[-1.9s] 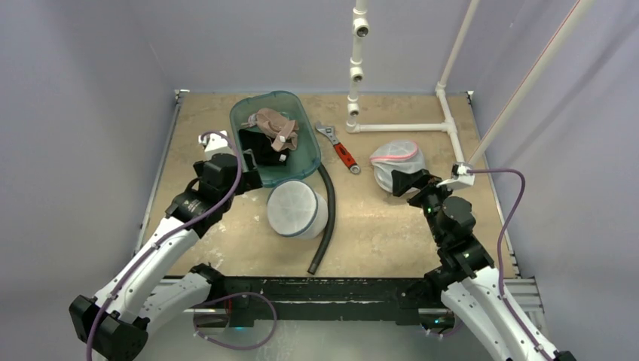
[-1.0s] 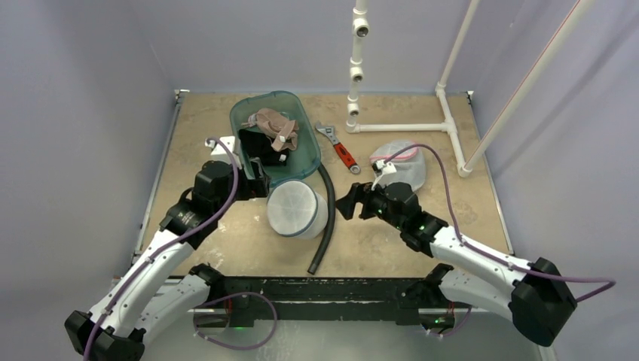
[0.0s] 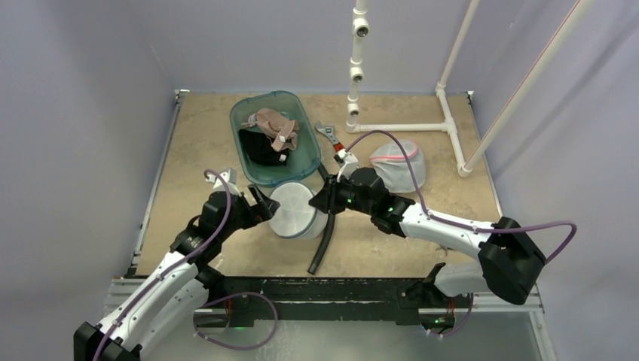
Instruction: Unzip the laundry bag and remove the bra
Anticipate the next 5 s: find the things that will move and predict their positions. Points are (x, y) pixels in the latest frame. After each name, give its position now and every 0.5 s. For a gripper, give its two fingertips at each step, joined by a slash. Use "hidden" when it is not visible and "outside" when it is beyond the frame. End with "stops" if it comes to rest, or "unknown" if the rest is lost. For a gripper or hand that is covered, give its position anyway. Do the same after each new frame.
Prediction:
white mesh laundry bag with blue-grey zipper: (297, 210) (305, 215) (308, 218) (310, 220) (305, 215) (295, 202) (286, 201) stops
robot's left gripper: (256, 212)/(278, 204) (269, 217)/(286, 211) (277, 216)/(291, 212) (287, 216)/(293, 215) (289, 209)/(289, 209) (280, 195)/(281, 194) (271, 189)/(272, 188) (268, 190)/(269, 189) (271, 189)/(272, 188) (270, 191)/(271, 190) (271, 197)/(273, 193)
robot's right gripper: (309, 201)/(313, 200) (324, 205)/(324, 205) (328, 209)/(328, 209) (329, 211)/(329, 211) (330, 199)/(346, 192) (354, 177)/(375, 171) (329, 202)/(350, 189) (301, 228)/(313, 217) (292, 230)/(305, 220) (298, 221)/(317, 208) (291, 221)/(308, 206)

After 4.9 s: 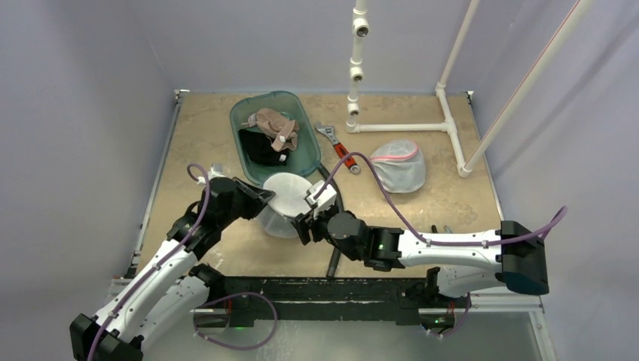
white mesh laundry bag with blue-grey zipper: (286, 204) (288, 208) (288, 208) (289, 212) (297, 229) (298, 237) (298, 232) (298, 229) (299, 226) (304, 220) (303, 206)
robot's left gripper: (271, 196)/(273, 193) (274, 202)/(276, 200) (275, 203)/(277, 201) (270, 204)/(278, 197) (258, 183)/(274, 185) (281, 190)/(293, 204) (280, 192)/(296, 193) (279, 206)/(292, 190) (286, 208)/(295, 197) (294, 205)/(295, 203) (290, 198)/(291, 197)
robot's right gripper: (291, 220)/(309, 205) (294, 224)/(310, 209) (297, 226)/(310, 211) (304, 219)/(304, 219) (316, 226)/(316, 225) (317, 223)/(318, 222) (320, 221)/(320, 221) (322, 221)/(322, 221) (316, 225)/(317, 225) (314, 225)/(314, 225) (312, 230)/(329, 212)

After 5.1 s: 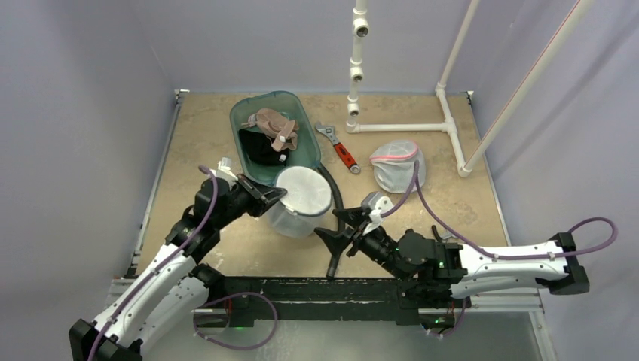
white mesh laundry bag with blue-grey zipper: (300, 201) (289, 195) (285, 197) (285, 197) (285, 197) (285, 197) (285, 197) (285, 197) (285, 197) (286, 198) (291, 200)
robot's left gripper: (284, 191)/(285, 190) (274, 185)/(274, 184) (270, 188)/(271, 186) (270, 186)/(270, 185) (270, 186)/(271, 185) (271, 186)/(271, 185) (271, 186)/(271, 185) (271, 186)/(271, 185) (271, 187)/(272, 185) (272, 187)/(272, 185) (276, 189)/(277, 188)
robot's right gripper: (314, 228)/(330, 211) (291, 237)/(301, 228) (286, 216)/(298, 209) (285, 211)/(292, 208) (284, 209)/(291, 206) (283, 208)/(288, 206) (283, 205)/(285, 204) (283, 204)/(286, 203) (283, 205)/(283, 205) (290, 201)/(290, 201) (308, 203)/(308, 203)

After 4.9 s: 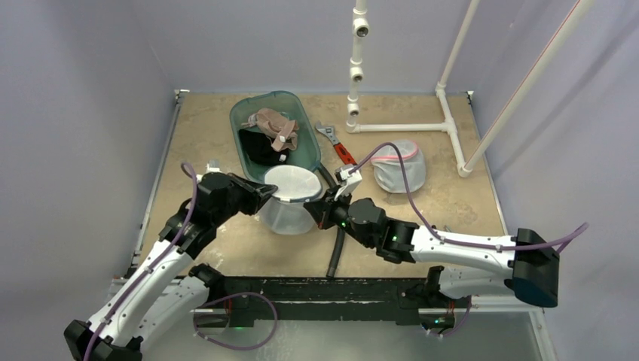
white mesh laundry bag with blue-grey zipper: (290, 199) (303, 204) (308, 215) (306, 216) (306, 217) (308, 217) (310, 214) stops
robot's left gripper: (274, 188)/(275, 187) (285, 193)/(286, 192) (277, 206)/(292, 191) (292, 221)/(308, 205) (303, 234)/(320, 219) (302, 222)/(313, 210) (304, 213)/(305, 212) (300, 209)/(301, 208) (298, 209)/(304, 206) (304, 224)/(321, 212) (317, 237)/(334, 223)
robot's right gripper: (305, 202)/(305, 202) (323, 207)/(323, 207) (330, 215)/(330, 215) (322, 218)/(322, 218) (317, 220)/(317, 220) (313, 232)/(313, 232) (318, 231)/(318, 231) (328, 230)/(328, 230) (340, 223)/(340, 223) (339, 223)/(339, 223) (334, 224)/(334, 224)

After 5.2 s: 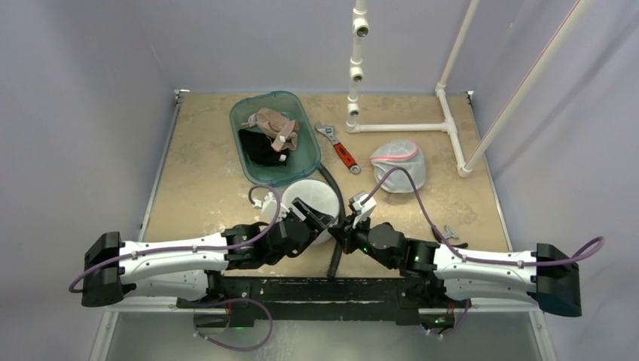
white mesh laundry bag with blue-grey zipper: (310, 211) (314, 210) (313, 208) (310, 207) (319, 211) (316, 213) (317, 213) (316, 211) (315, 209) (311, 207) (319, 201)
robot's left gripper: (317, 230)/(331, 216) (313, 216)/(315, 214) (308, 213)/(309, 212) (301, 211)/(302, 211) (297, 213)/(317, 206) (322, 239)/(342, 230) (320, 229)/(335, 217) (316, 214)/(319, 212) (308, 206)/(309, 205) (300, 206)/(301, 206) (305, 200)/(307, 199)
robot's right gripper: (329, 228)/(329, 228) (326, 230)/(326, 230) (334, 227)/(334, 227) (336, 220)/(336, 220) (342, 222)/(342, 222) (340, 223)/(340, 223) (337, 227)/(337, 227) (330, 228)/(330, 228) (330, 225)/(330, 225) (338, 218)/(338, 218) (346, 217)/(346, 217)

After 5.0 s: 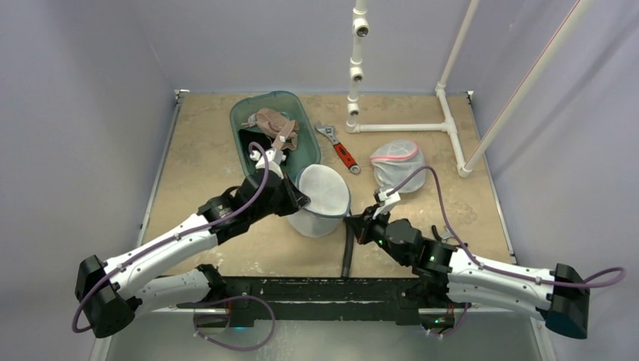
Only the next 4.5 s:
robot's left gripper: (306, 198)/(307, 198) (299, 204)/(318, 200) (317, 225)/(334, 217) (325, 229)/(341, 218) (323, 216)/(332, 207) (321, 205)/(322, 204) (311, 204)/(312, 203) (310, 205)/(311, 204) (302, 204)/(320, 200) (315, 229)/(332, 220)
robot's right gripper: (346, 217)/(346, 217) (344, 221)/(344, 221) (342, 223)/(342, 223) (340, 222)/(340, 222) (335, 224)/(335, 224) (330, 222)/(330, 222) (338, 221)/(338, 221) stops

